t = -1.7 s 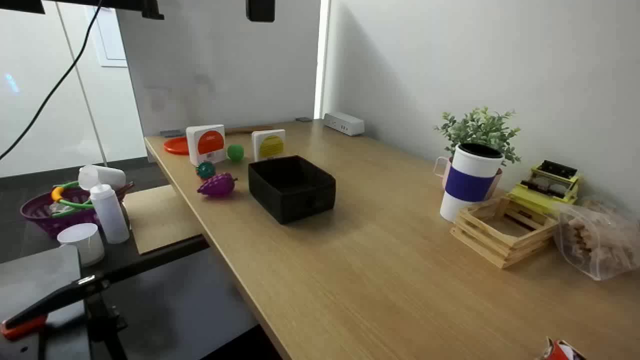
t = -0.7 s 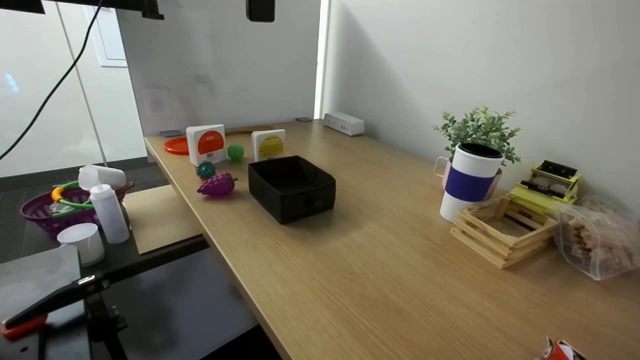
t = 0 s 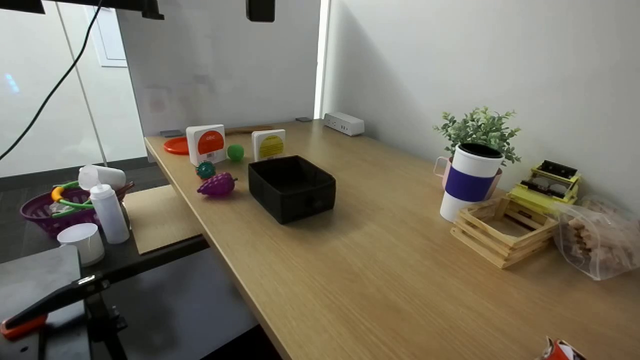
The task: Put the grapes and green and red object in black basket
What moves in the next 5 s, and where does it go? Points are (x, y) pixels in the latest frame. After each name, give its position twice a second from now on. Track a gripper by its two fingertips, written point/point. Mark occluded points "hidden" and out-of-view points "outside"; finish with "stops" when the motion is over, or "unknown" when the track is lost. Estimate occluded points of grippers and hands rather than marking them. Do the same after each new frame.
gripper: (264, 19)/outside (264, 19)/outside (266, 15)/outside outside outside (296, 0)/outside (293, 20)/(255, 5) (292, 63)/(257, 48) (289, 76)/(255, 60) (292, 76)/(260, 58) (280, 93)/(253, 73)

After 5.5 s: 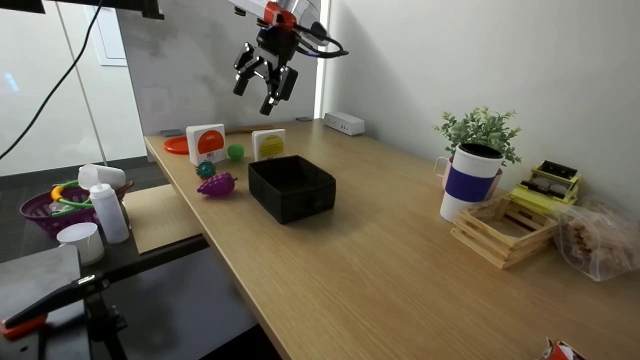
gripper: (265, 114)/(240, 96) (265, 118)/(240, 100) (260, 124)/(236, 106) (241, 135)/(218, 116) (228, 144)/(203, 125) (226, 147)/(201, 128) (219, 154)/(194, 134) (207, 165)/(182, 147) (207, 167)/(182, 148) (212, 168)/(188, 150) (207, 179)/(186, 162)

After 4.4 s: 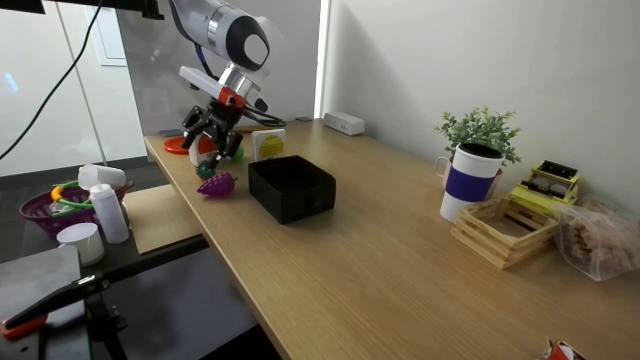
gripper: (211, 167)/(187, 149) (209, 177)/(187, 159) (206, 181)/(187, 166) (204, 181)/(184, 166) (205, 179)/(184, 165) (203, 177)/(182, 163) (200, 177)/(179, 163) (196, 177)/(175, 163) (191, 180)/(170, 165) (191, 184)/(170, 169) (202, 178)/(180, 165)

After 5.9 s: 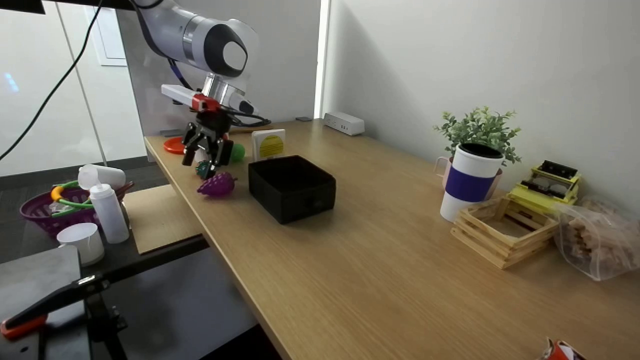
gripper: (209, 178)/(188, 165) (210, 178)/(189, 166) (204, 180)/(193, 173) (204, 180)/(193, 172) (210, 178)/(190, 165) (214, 176)/(194, 164) (217, 174)/(196, 163) (219, 176)/(197, 164) (213, 177)/(202, 170) stops

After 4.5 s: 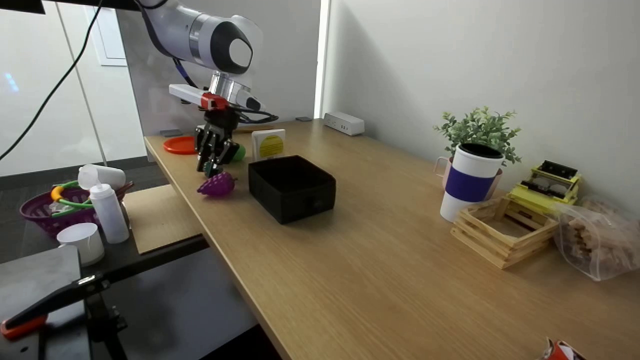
green and red toy ball: (212, 169) (212, 163) (213, 157) (219, 148) (226, 138) (232, 132) (235, 139) (238, 146) (249, 145) (267, 140) (260, 156)
gripper: (212, 176)/(203, 171) (212, 175)/(202, 170) (212, 164)/(203, 160) (214, 144)/(205, 141) (223, 132)/(215, 129) (230, 141)/(223, 137) (229, 162)/(223, 156) (230, 163)/(226, 156) (246, 153)/(240, 146) (265, 144)/(257, 137) (257, 163)/(249, 155)

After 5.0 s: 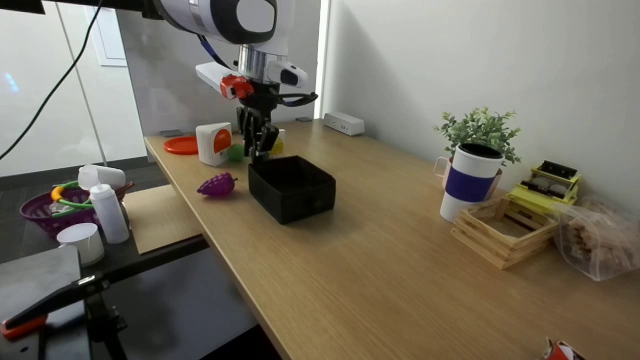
green and red toy ball: (260, 156) (268, 162) (274, 166) (273, 173) (272, 180) (271, 177) stops
black basket: (291, 188) (291, 188) (291, 188) (290, 188) (289, 188) (284, 186) (279, 183) stops
gripper: (257, 163)/(249, 155) (265, 168)/(257, 160) (270, 171)/(263, 163) (269, 176)/(262, 167) (266, 181)/(255, 167) (264, 180)/(248, 161) (256, 172)/(239, 155) (248, 151)/(234, 140) (214, 145)/(211, 133) (194, 165)/(199, 150) (195, 180)/(194, 163)

